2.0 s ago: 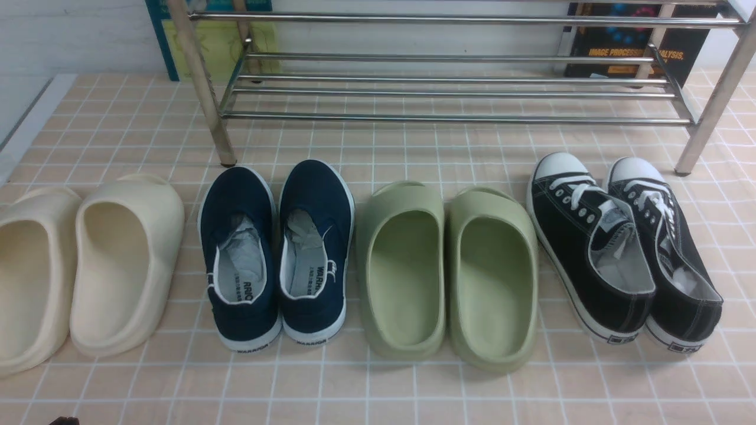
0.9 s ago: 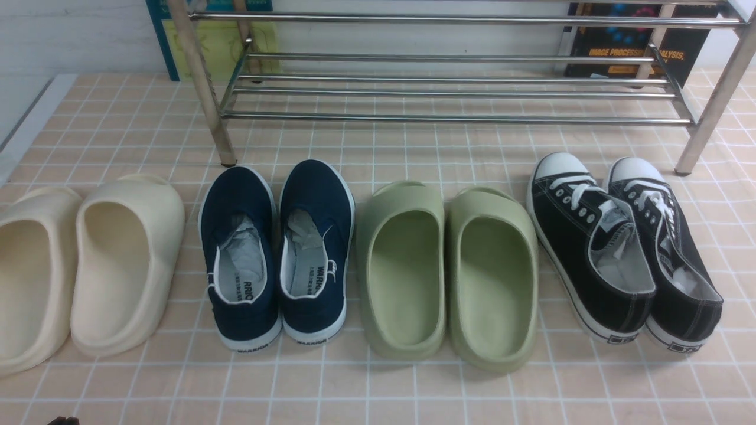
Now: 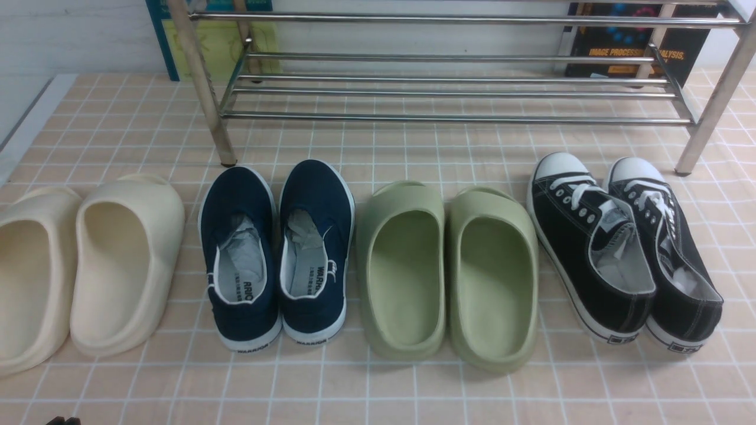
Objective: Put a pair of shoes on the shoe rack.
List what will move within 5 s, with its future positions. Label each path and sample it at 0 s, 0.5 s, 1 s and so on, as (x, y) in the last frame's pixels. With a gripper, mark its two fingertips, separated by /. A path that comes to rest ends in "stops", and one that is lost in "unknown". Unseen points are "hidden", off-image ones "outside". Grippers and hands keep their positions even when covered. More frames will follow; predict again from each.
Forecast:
black lace-up sneaker: (589, 247) (589, 247) (589, 247) (589, 247) (589, 247) (597, 237) (580, 164) (559, 91) (550, 79) stops
robot's right gripper: outside outside outside (643, 305)/(647, 304) (594, 282)/(624, 268) (580, 281)/(581, 281) (572, 169)/(574, 168) (539, 107)/(540, 106) (528, 91)/(550, 84) outside (647, 239)/(691, 226)

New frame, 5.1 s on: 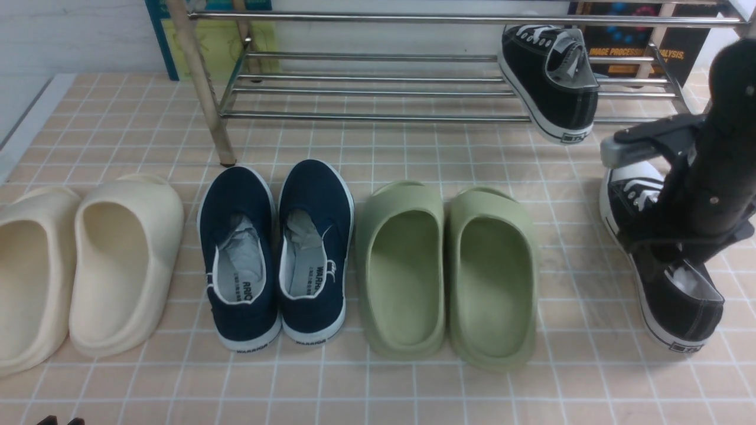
black lace-up sneaker: (661, 254) (664, 255) (678, 199) (693, 165) (688, 124) (649, 100) (617, 80) stops
robot's right gripper: (645, 271)/(688, 259) (641, 289)/(648, 287) (676, 203)/(680, 202) (698, 179)/(701, 177) (700, 161)/(703, 160) (628, 116)/(632, 115) (591, 104)/(594, 103) (583, 88)/(602, 86) (637, 72)/(664, 66) (643, 162)/(643, 162) (635, 133)/(636, 133)

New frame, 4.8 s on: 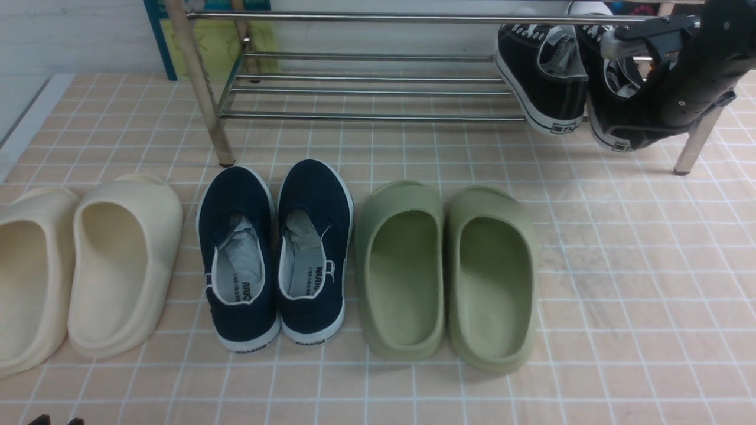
black lace-up sneaker: (542, 71) (542, 71) (542, 71) (542, 71) (542, 71) (542, 71) (540, 75) (542, 85) stops
robot's right gripper: (632, 138)/(632, 138) (643, 112)/(650, 111) (586, 87)/(614, 81) (548, 99)/(568, 88) (569, 61)/(569, 61) (532, 86)/(565, 71) (548, 73)/(549, 72) (548, 90)/(554, 87) (611, 33)/(638, 22) (693, 121)/(693, 121) (632, 134)/(632, 134)

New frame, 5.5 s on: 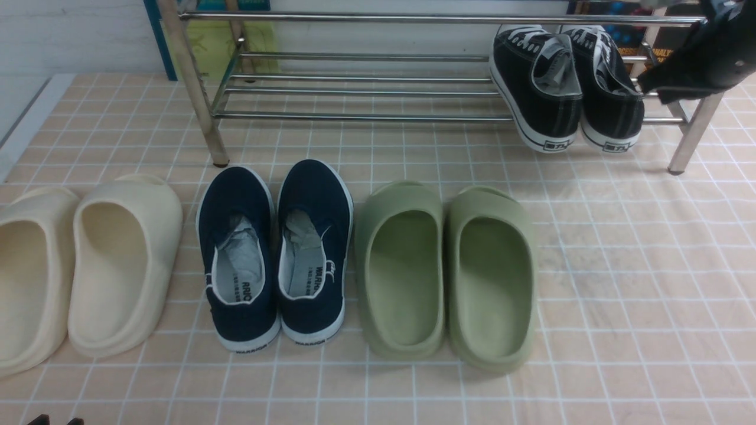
robot's right gripper: (663, 92)/(665, 91) outside outside outside outside outside outside outside outside stops

